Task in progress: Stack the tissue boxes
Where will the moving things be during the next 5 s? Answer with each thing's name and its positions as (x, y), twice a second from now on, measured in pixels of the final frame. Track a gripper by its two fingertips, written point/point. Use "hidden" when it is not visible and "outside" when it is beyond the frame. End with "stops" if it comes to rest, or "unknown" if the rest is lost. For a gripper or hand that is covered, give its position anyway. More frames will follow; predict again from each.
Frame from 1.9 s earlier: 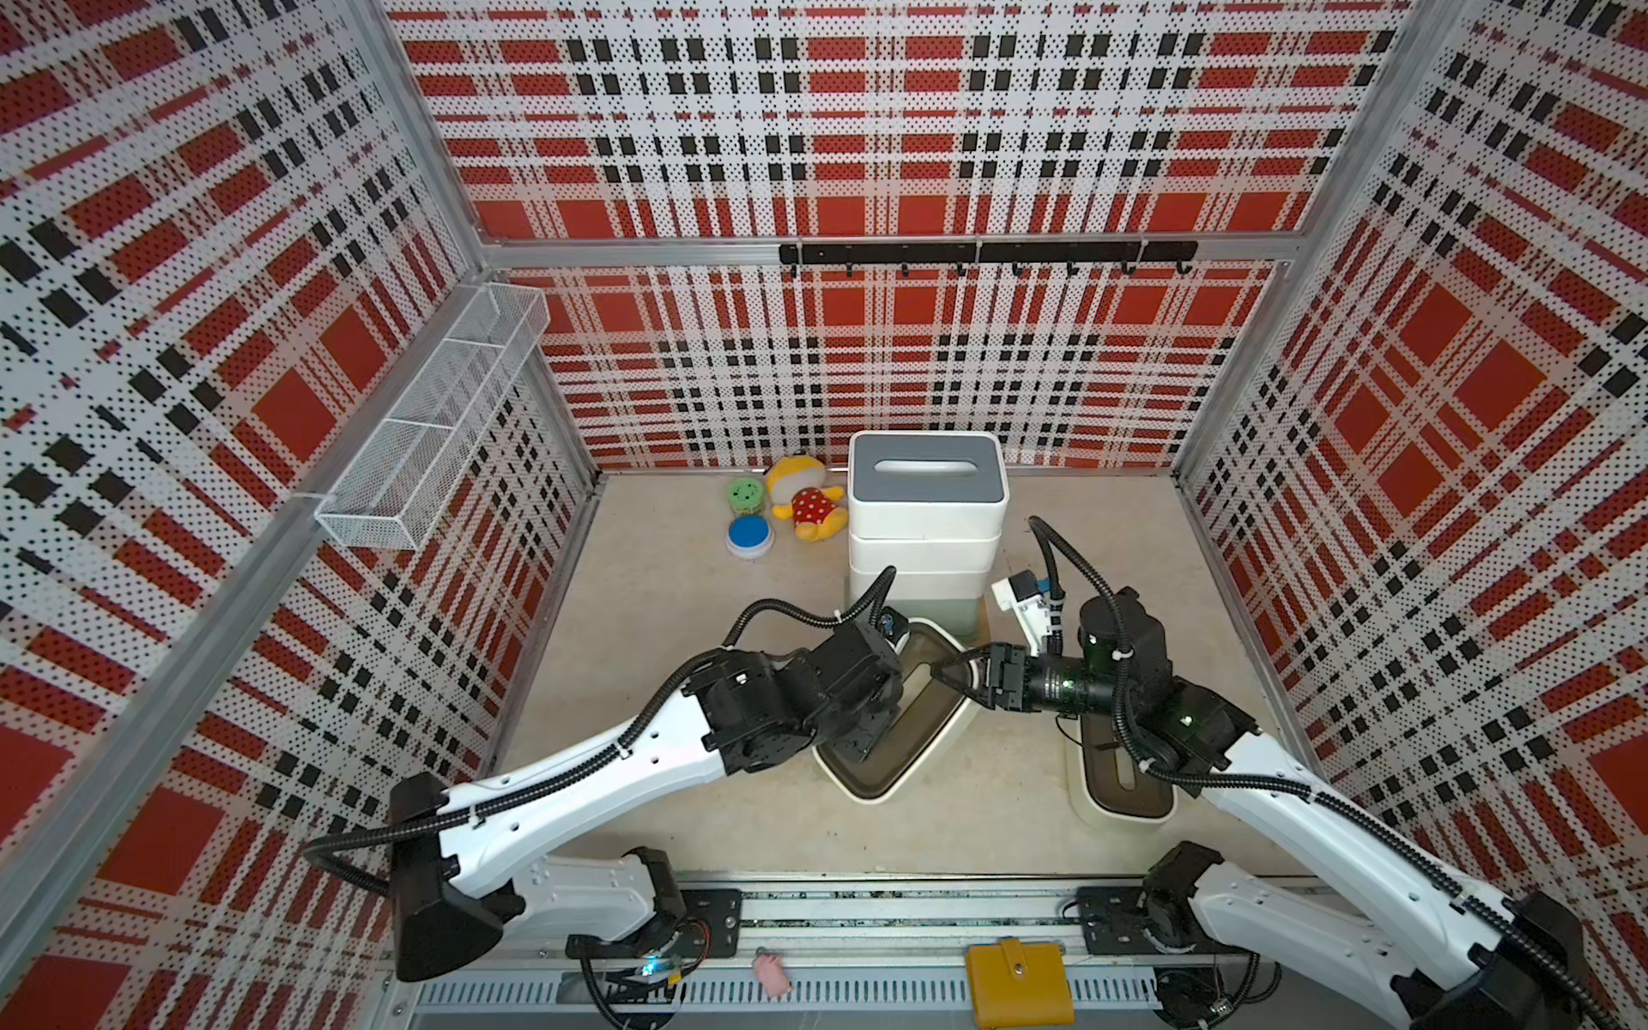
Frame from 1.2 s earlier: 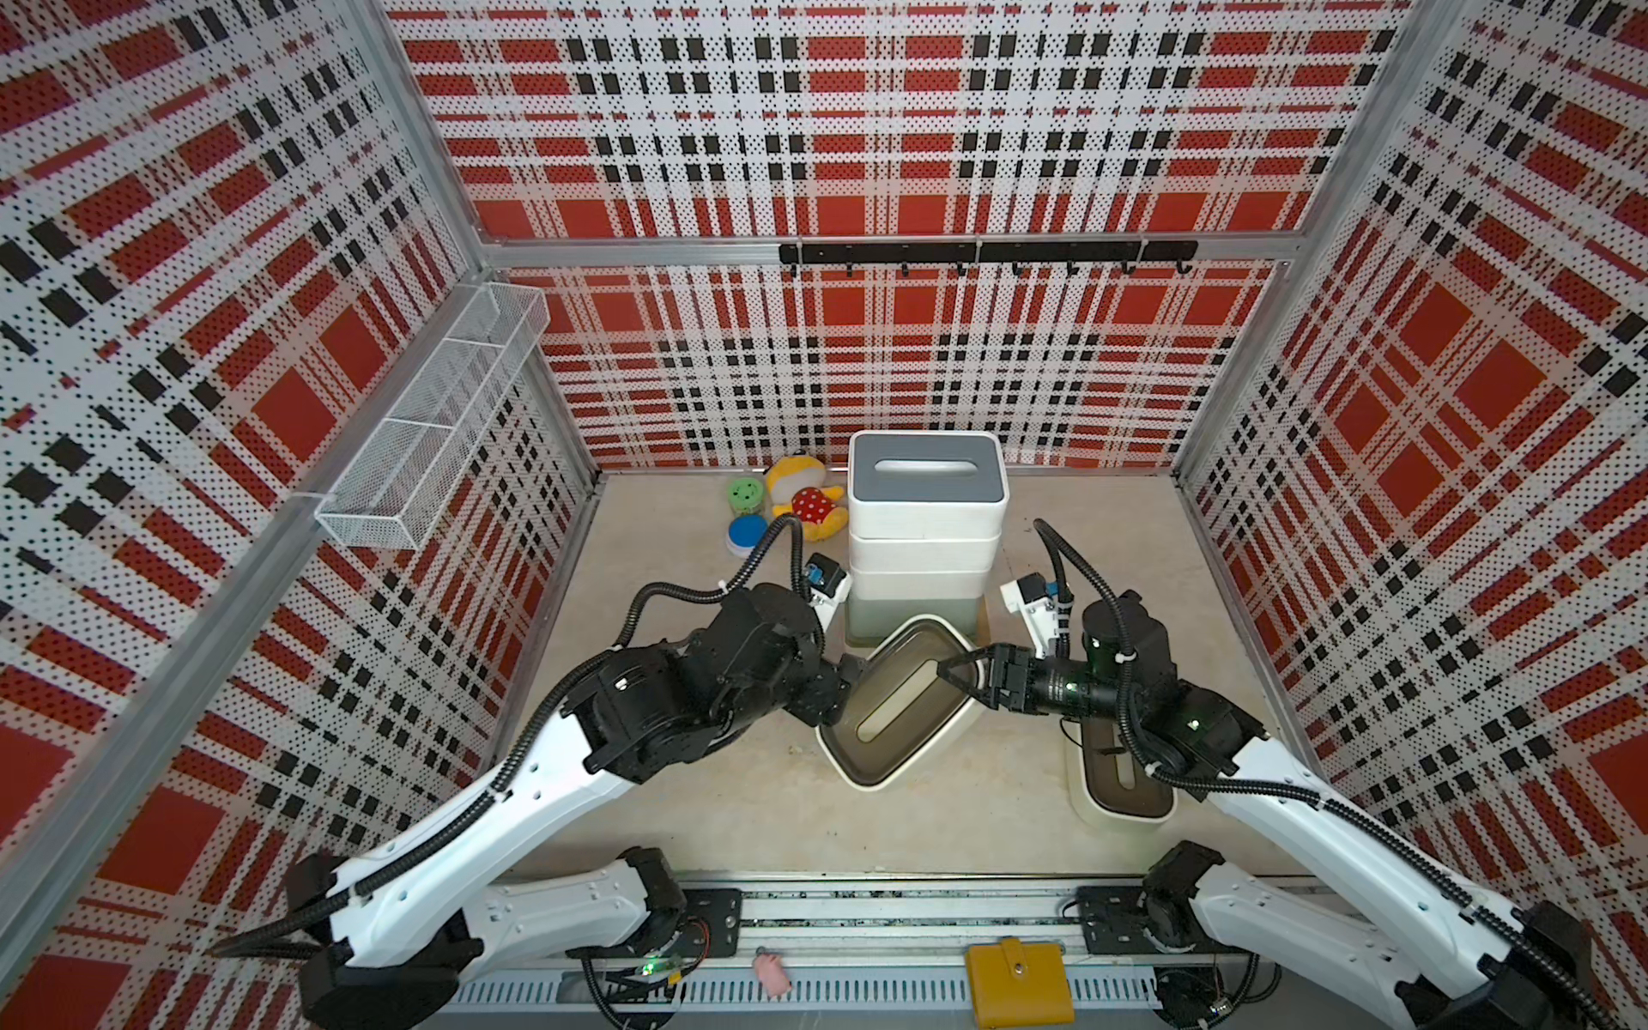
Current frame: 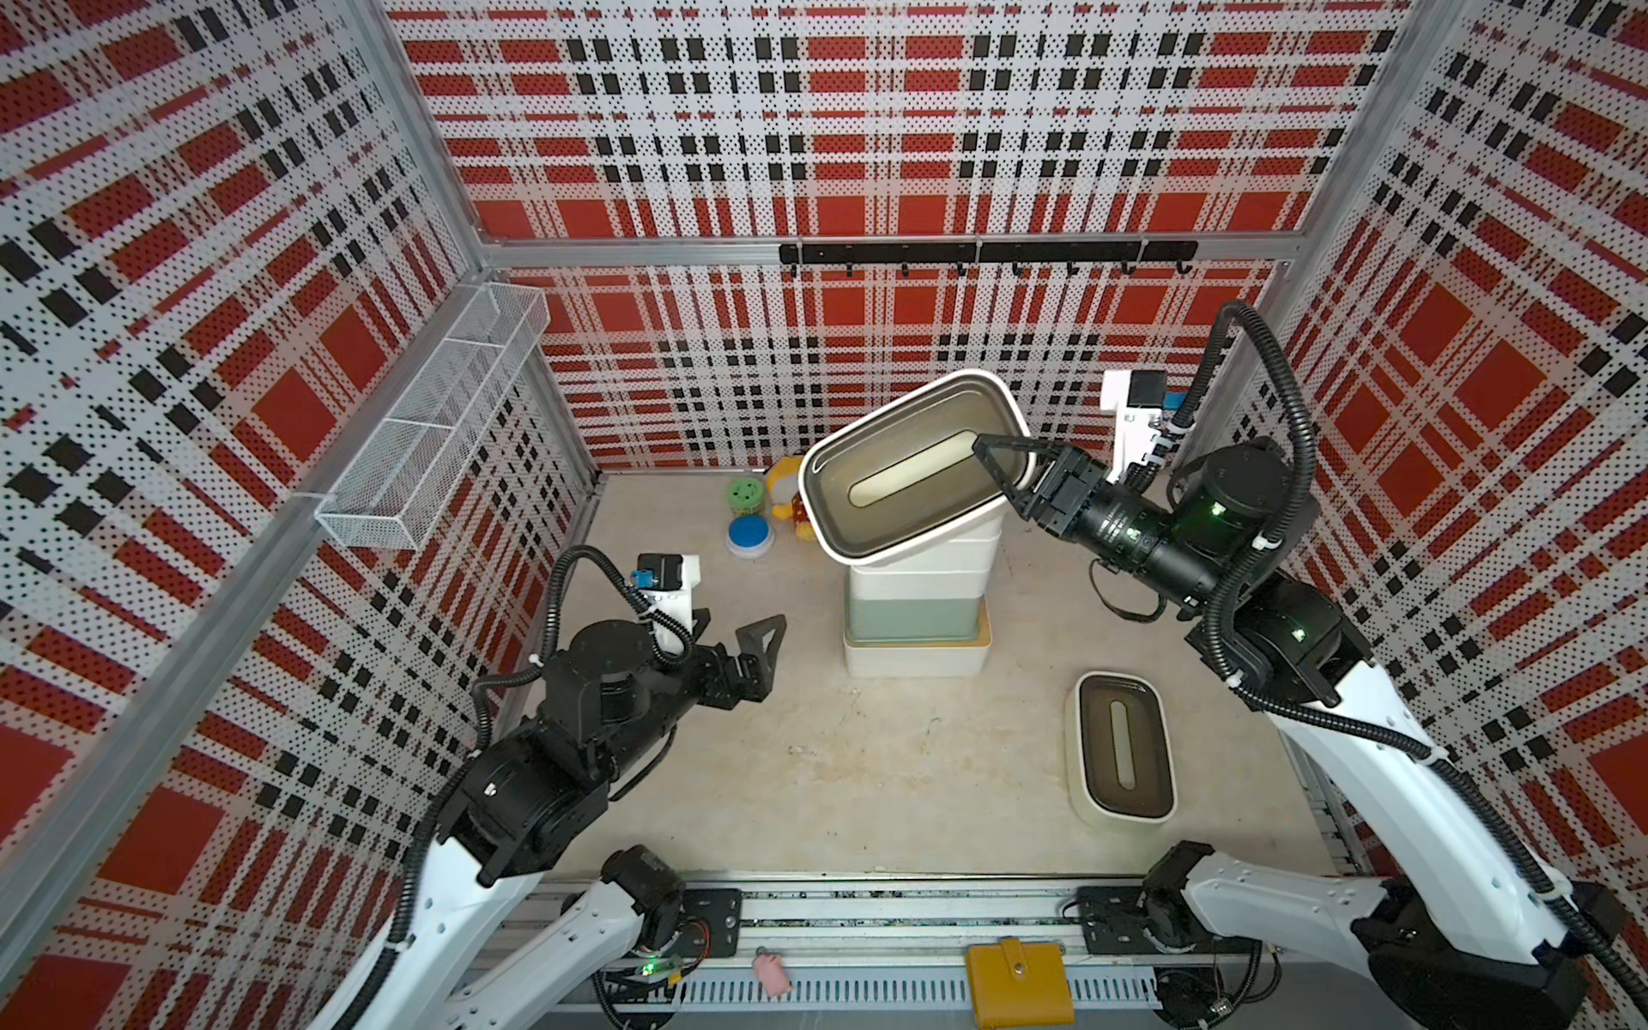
cream tissue box with brown lid: (914, 469) (963, 420) (950, 425) (941, 427) (935, 427) (932, 430) (937, 435) stops
robot's left gripper: (710, 612)/(784, 619) (718, 617)/(789, 623) (724, 619)/(795, 625) (726, 625)/(795, 631) (731, 619)/(799, 628) (746, 581)/(811, 600) (761, 559)/(826, 578) (764, 554)/(829, 572) (769, 540)/(835, 556) (766, 508)/(830, 517) (788, 437)/(850, 425)
robot's right gripper: (979, 439)/(1000, 453) (1021, 395)/(1037, 433) (1010, 398)/(1021, 444) (997, 401)/(1009, 447) (992, 402)/(1002, 450) (989, 391)/(1002, 450) (991, 398)/(1008, 458) (990, 413)/(1012, 470) (991, 420)/(1018, 475) (1036, 412)/(1067, 462) (1044, 385)/(1075, 429)

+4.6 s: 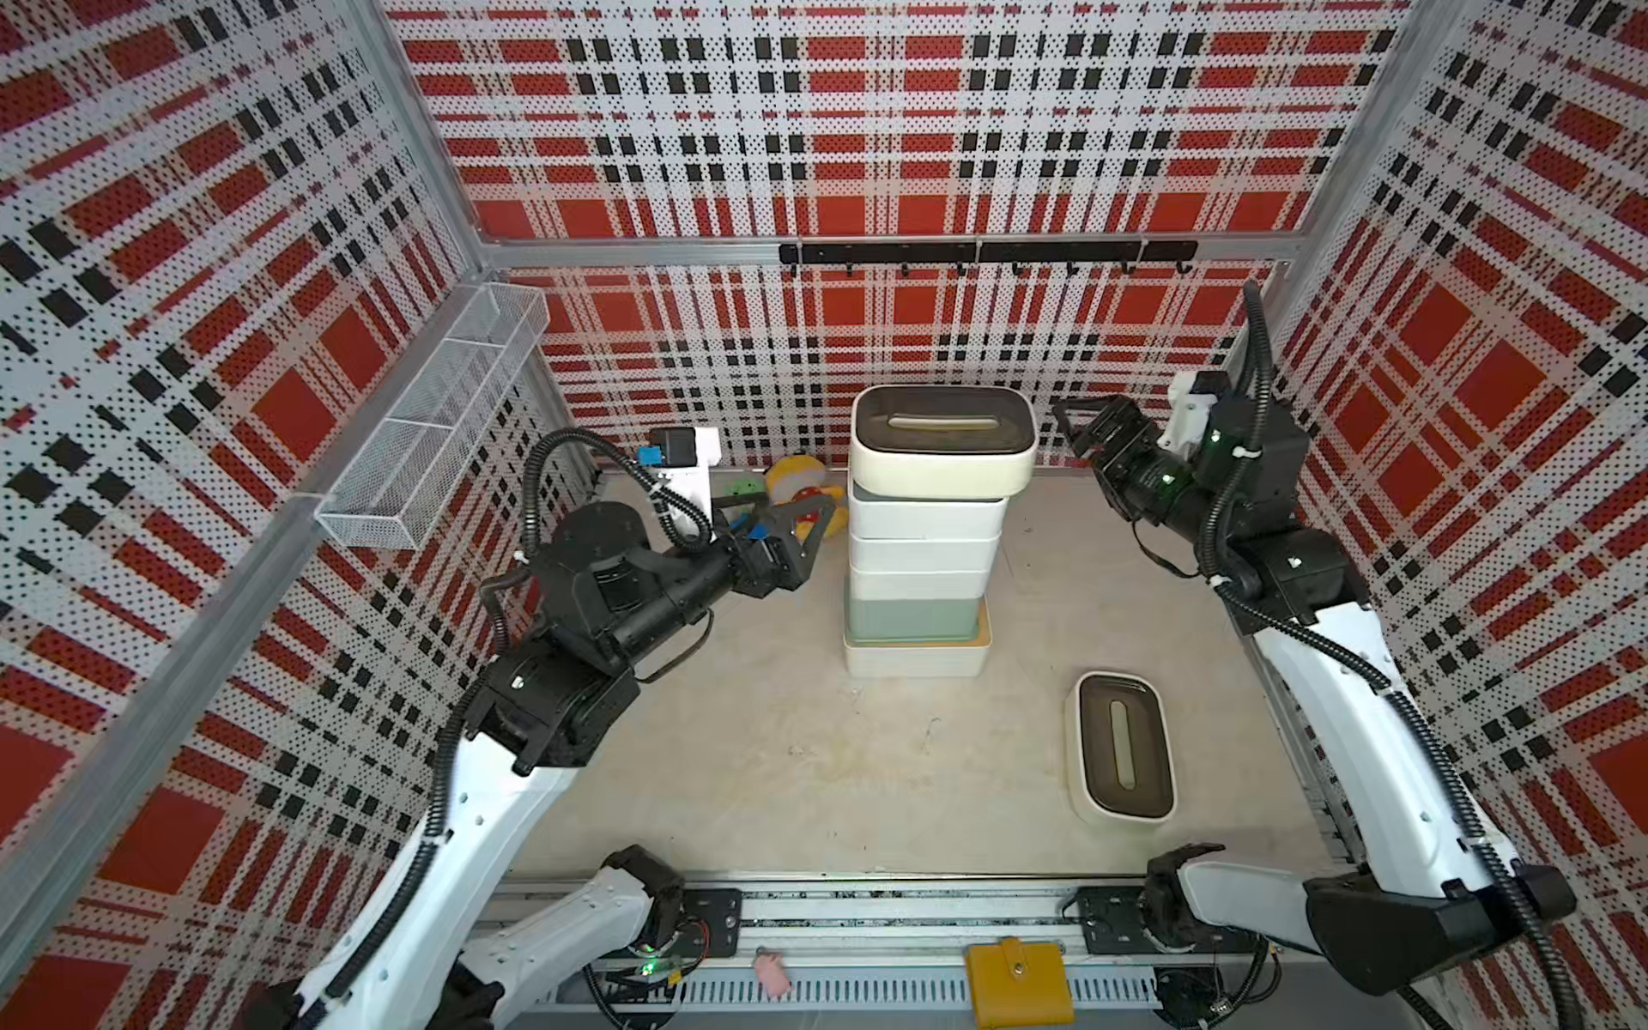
robot's left gripper: (767, 497)/(830, 501) (801, 426)/(863, 411) (830, 422)/(891, 404) (837, 423)/(898, 409) (843, 430)/(903, 417) (843, 430)/(903, 418) (843, 426)/(904, 414) (828, 422)/(891, 413) (760, 506)/(821, 504) (746, 556)/(803, 548) (750, 563)/(805, 554)
robot's right gripper: (1056, 406)/(1089, 455) (1034, 389)/(1064, 431) (1021, 392)/(1047, 431) (1005, 392)/(1031, 428) (998, 392)/(1023, 427) (994, 392)/(1019, 427) (994, 389)/(1019, 424) (1022, 394)/(1052, 432) (1106, 549)/(1161, 591) (1068, 696)/(1125, 733) (1060, 724)/(1121, 755)

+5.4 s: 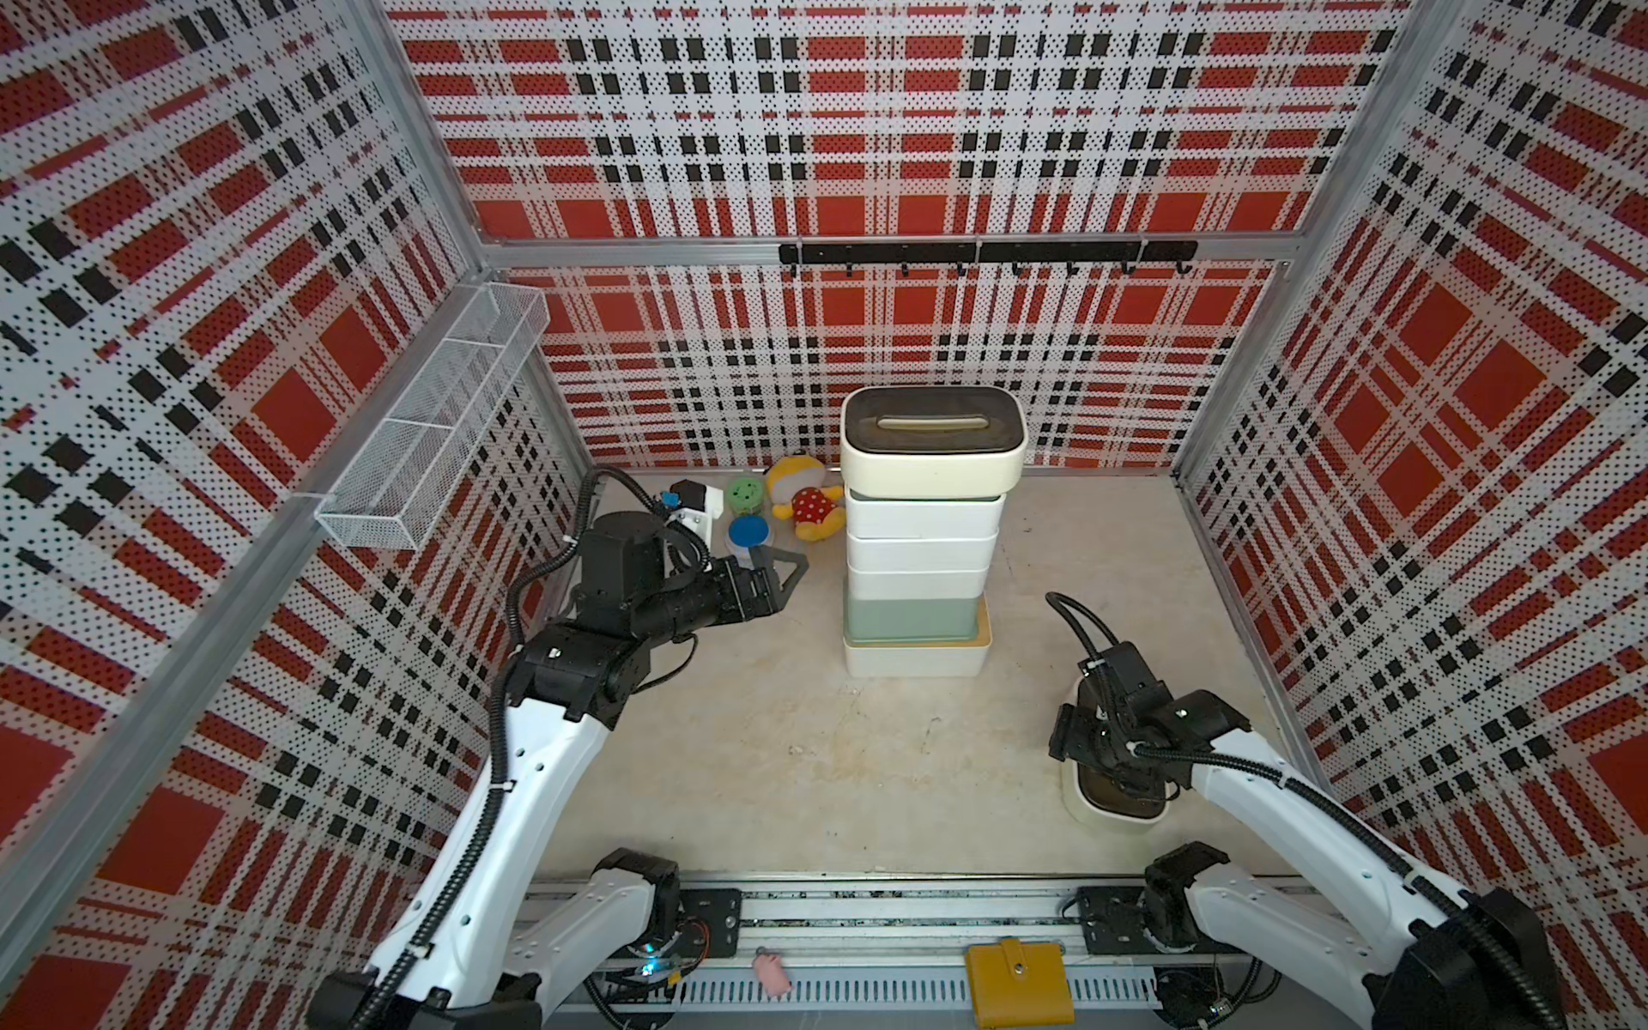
cream tissue box with brown lid: (1115, 747) (1112, 746) (1106, 739) (1079, 718) (1035, 703) (989, 695) (975, 691) (974, 690) (971, 691) (966, 695) (958, 705)
robot's left gripper: (751, 573)/(805, 562) (752, 617)/(805, 607) (751, 630)/(803, 621) (781, 648)/(831, 642) (809, 668)/(861, 666) (853, 674)/(908, 677) (885, 672)/(942, 673) (898, 673)/(951, 671) stops
robot's right gripper: (1052, 741)/(1106, 762) (1055, 742)/(1099, 757) (1056, 738)/(1091, 749) (1040, 726)/(1073, 727) (981, 729)/(1009, 711) (952, 743)/(974, 716) (944, 748)/(965, 718) (941, 749)/(961, 718) stops

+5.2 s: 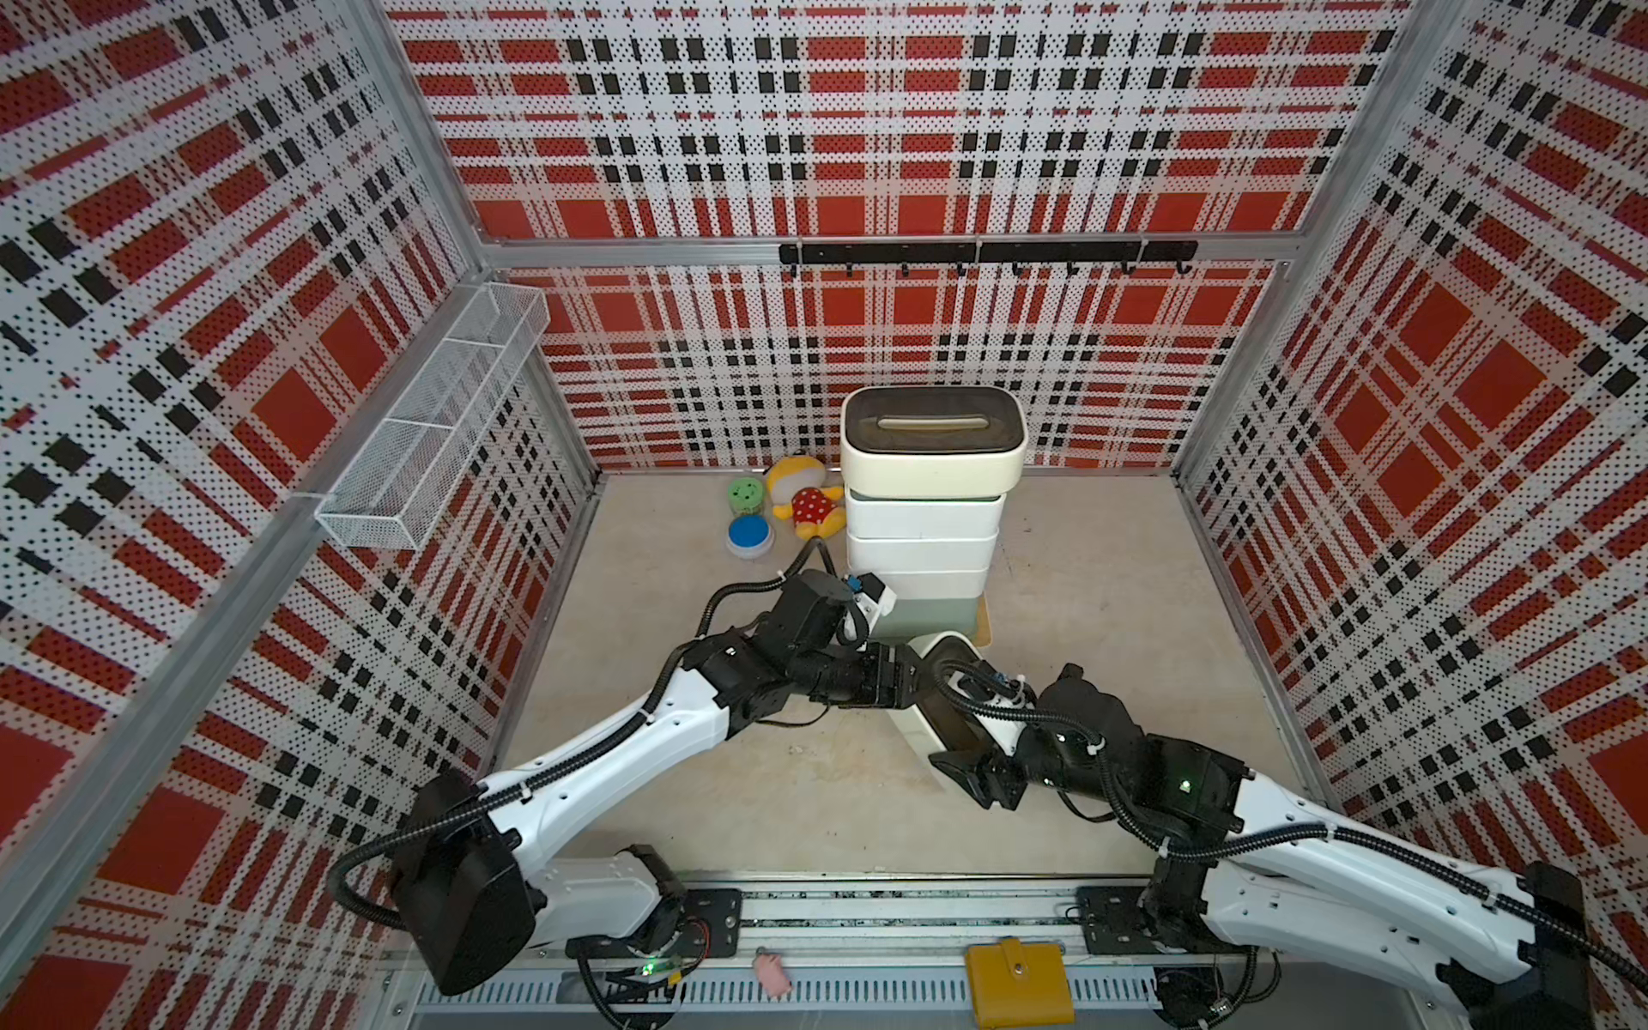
cream tissue box with brown lid: (955, 708) (939, 723) (919, 727) (908, 677) (931, 502) (953, 375) (938, 356) (921, 360) (914, 367) (908, 374) (904, 378)
robot's left gripper: (900, 688)/(940, 685) (880, 694)/(920, 691) (846, 704)/(885, 704) (827, 642)/(857, 660) (847, 459)/(859, 453) (867, 362)/(874, 322) (848, 381)/(866, 329) (844, 381)/(864, 326) (833, 397)/(852, 342) (829, 405)/(850, 342) (827, 411)/(852, 344)
robot's right gripper: (931, 760)/(957, 716) (931, 749)/(960, 696) (948, 695)/(996, 629) (1021, 554)/(1097, 518) (1073, 488)/(1149, 483) (1065, 474)/(1140, 466) (1061, 472)/(1135, 462) (1066, 474)/(1141, 464) (1062, 478)/(1135, 467) stops

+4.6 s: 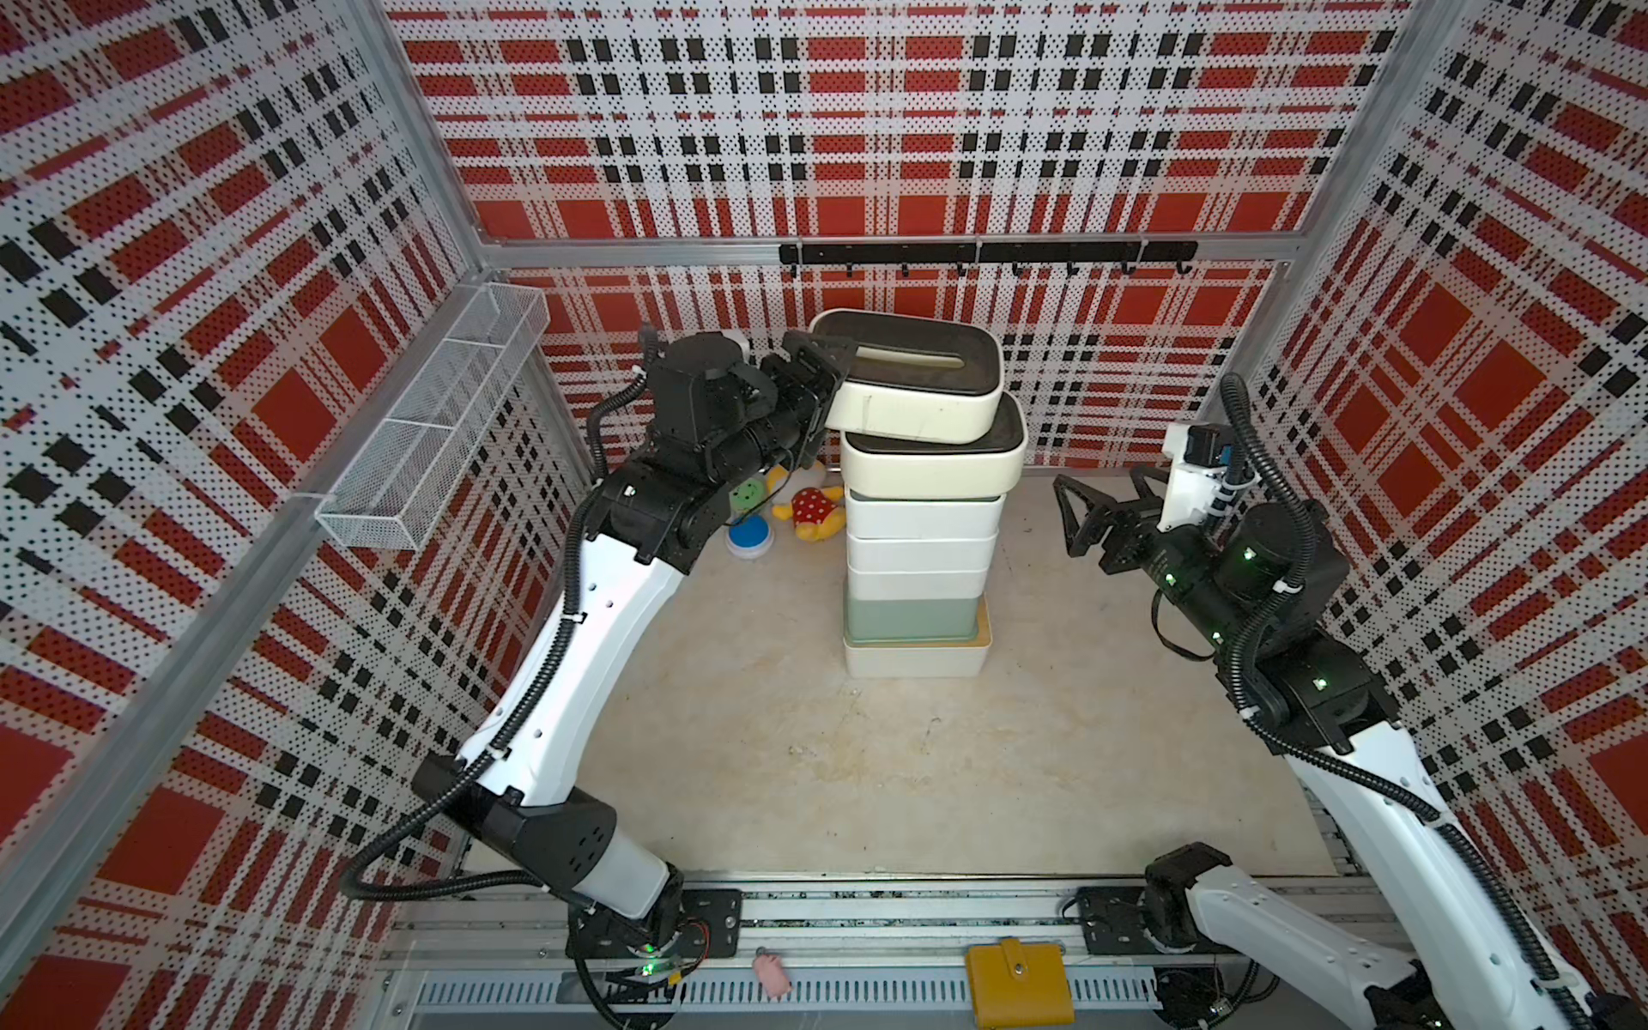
robot's left gripper: (828, 406)/(850, 341) (826, 414)/(853, 347) (824, 416)/(853, 348) (821, 416)/(851, 348) (808, 419)/(836, 351) (794, 417)/(822, 350) (754, 398)/(791, 338) (774, 363)/(826, 326) (793, 354)/(846, 325) (822, 355)/(876, 329) (834, 355)/(889, 331)
robot's right gripper: (1058, 478)/(1130, 468) (1057, 480)/(1128, 471) (1055, 481)/(1125, 471) (1053, 481)/(1123, 472) (1050, 481)/(1119, 471) (1045, 475)/(1112, 467) (1043, 417)/(1106, 417) (1007, 362)/(1053, 375) (970, 363)/(1007, 386) (975, 360)/(1011, 383) (985, 361)/(1022, 385)

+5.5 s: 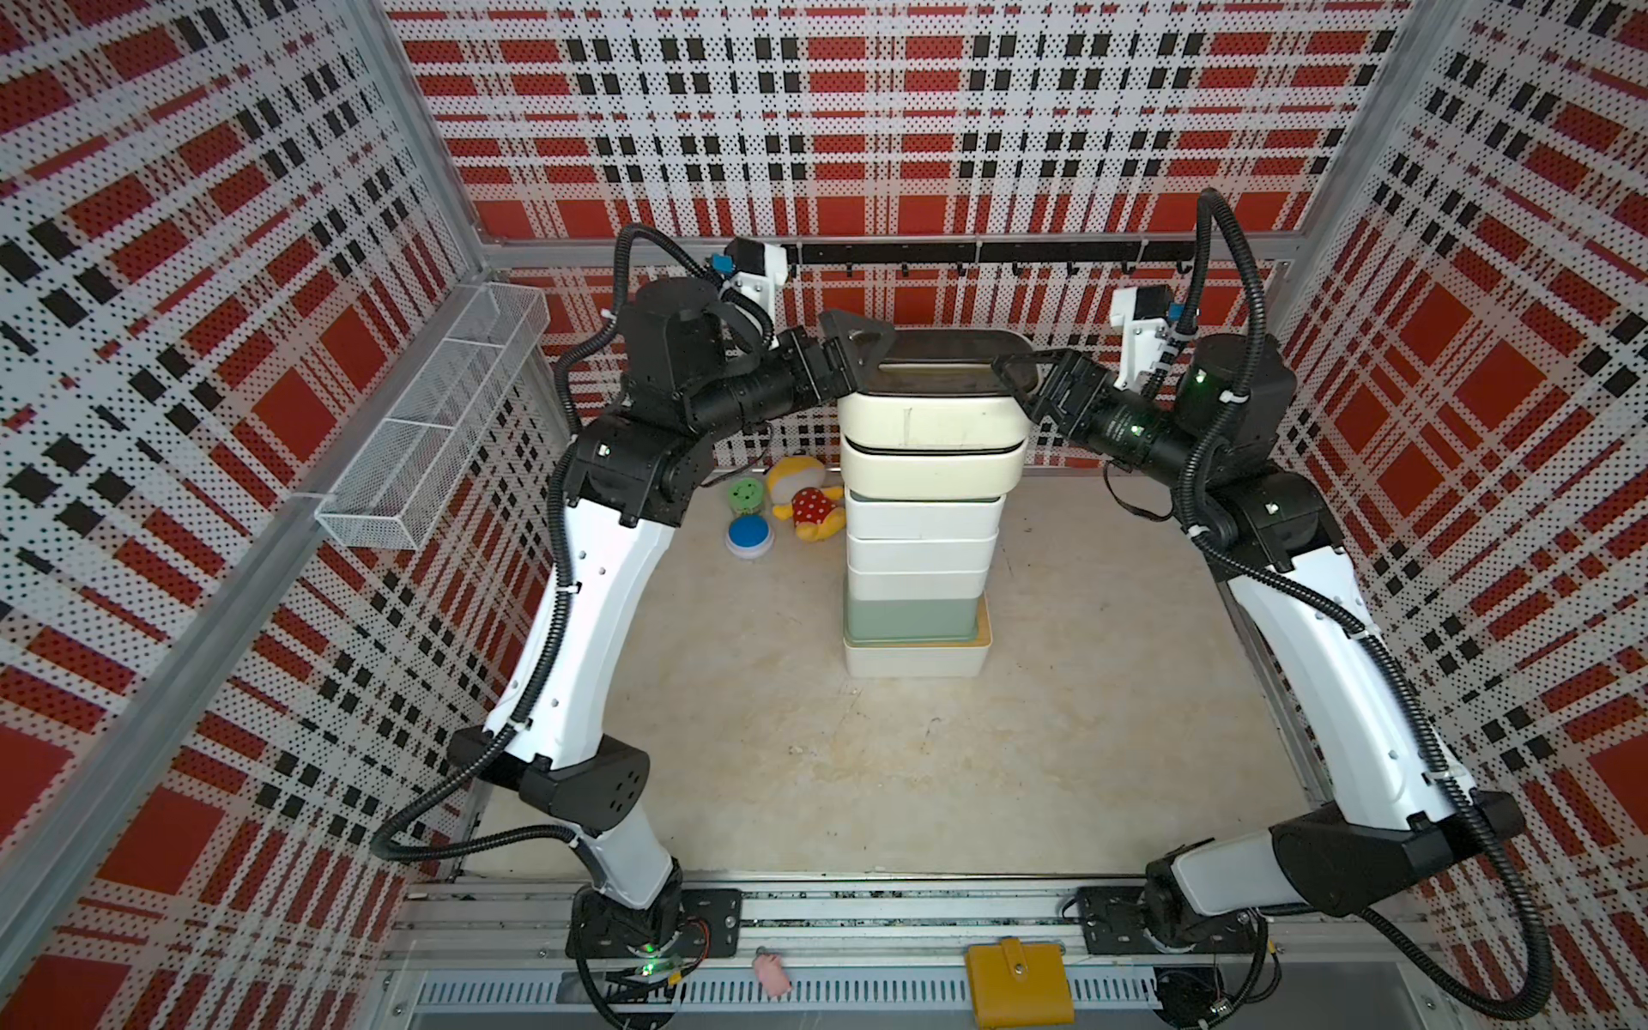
robot's left gripper: (840, 357)/(896, 333) (834, 355)/(890, 330) (813, 345)/(869, 320) (731, 443)/(803, 438) (658, 603)/(734, 586) (605, 621)/(673, 589) (638, 627)/(705, 613) (649, 609)/(715, 601) stops
robot's right gripper: (994, 361)/(1031, 385) (994, 362)/(1032, 386) (1008, 362)/(1051, 385) (1097, 414)/(1160, 428) (1097, 538)/(1169, 554) (1108, 575)/(1175, 597) (1123, 590)/(1189, 611) (1106, 600)/(1171, 615) (1074, 598)/(1136, 600) stops

